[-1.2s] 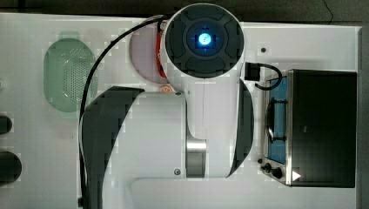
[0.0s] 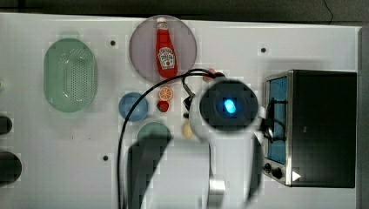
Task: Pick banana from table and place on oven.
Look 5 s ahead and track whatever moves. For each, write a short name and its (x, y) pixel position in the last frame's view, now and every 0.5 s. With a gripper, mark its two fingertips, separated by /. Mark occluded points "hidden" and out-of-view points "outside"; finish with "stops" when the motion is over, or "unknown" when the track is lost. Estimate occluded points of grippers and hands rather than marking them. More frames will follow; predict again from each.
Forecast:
peeled yellow banana: (192, 121) hidden hidden (192, 121) hidden hidden hidden hidden (250, 114) (310, 136) (328, 141)
gripper: (216, 140)/(195, 113) (203, 139)/(186, 118) (204, 129)/(189, 109) (204, 142)/(190, 123) (197, 134)/(188, 124) (195, 133)/(190, 127) (197, 131)/(192, 123) (207, 116)/(198, 105) (259, 117)/(252, 105) (337, 147)/(329, 138) (348, 154)/(333, 139)

